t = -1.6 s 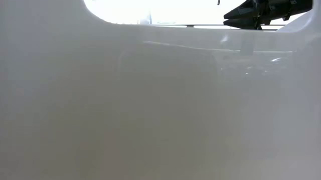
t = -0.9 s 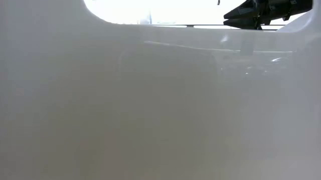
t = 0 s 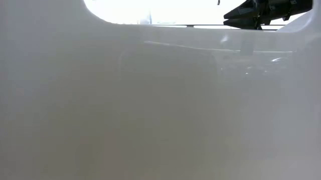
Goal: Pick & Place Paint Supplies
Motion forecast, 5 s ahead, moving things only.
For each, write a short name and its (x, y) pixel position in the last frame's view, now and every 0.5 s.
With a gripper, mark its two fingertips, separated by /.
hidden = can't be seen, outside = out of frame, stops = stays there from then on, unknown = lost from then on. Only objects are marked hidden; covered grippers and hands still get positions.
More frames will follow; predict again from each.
left gripper: outside outside outside outside (102, 76)/(107, 73) (99, 96)/(104, 94) (95, 104)/(104, 100) (93, 103)/(106, 98) (95, 95)/(108, 90) outside outside

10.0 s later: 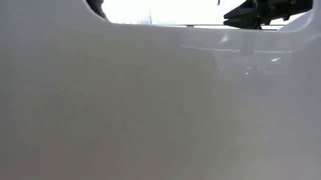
right gripper: (224, 17)/(224, 23) (224, 17)/(224, 23) (224, 17)/(224, 23) (225, 18)/(224, 26) (232, 29)/(231, 41) (245, 56)/(247, 68) (244, 77)/(252, 85) (238, 88)/(250, 95) (234, 96)/(247, 102) (231, 105)/(243, 110) (235, 107)/(240, 110)
left gripper: (113, 50)/(115, 45) (129, 48)/(131, 43) (138, 48)/(140, 42) stops

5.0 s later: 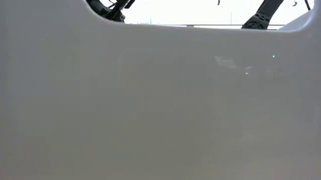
right gripper: (235, 107)/(240, 110) (236, 98)/(241, 100) (231, 90)/(236, 93) (233, 93)/(238, 95) (232, 94)/(237, 97) (224, 99)/(229, 101) (199, 102)/(205, 105) (170, 98)/(180, 104) (165, 78)/(175, 84) (182, 56)/(189, 62) (215, 32)/(215, 39)

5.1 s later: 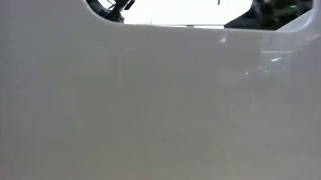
right gripper: (221, 27)/(220, 34) (243, 17)/(239, 24) (255, 17)/(250, 24) (265, 19)/(259, 26) stops
left gripper: (138, 48)/(140, 42) (138, 48)/(140, 42) (138, 48)/(140, 42) (138, 48)/(140, 42) (138, 48)/(140, 42) (138, 48)/(140, 42) (146, 54)/(150, 50) (157, 71)/(162, 68) (152, 87)/(157, 84) (147, 96)/(153, 93) (144, 98)/(155, 94)

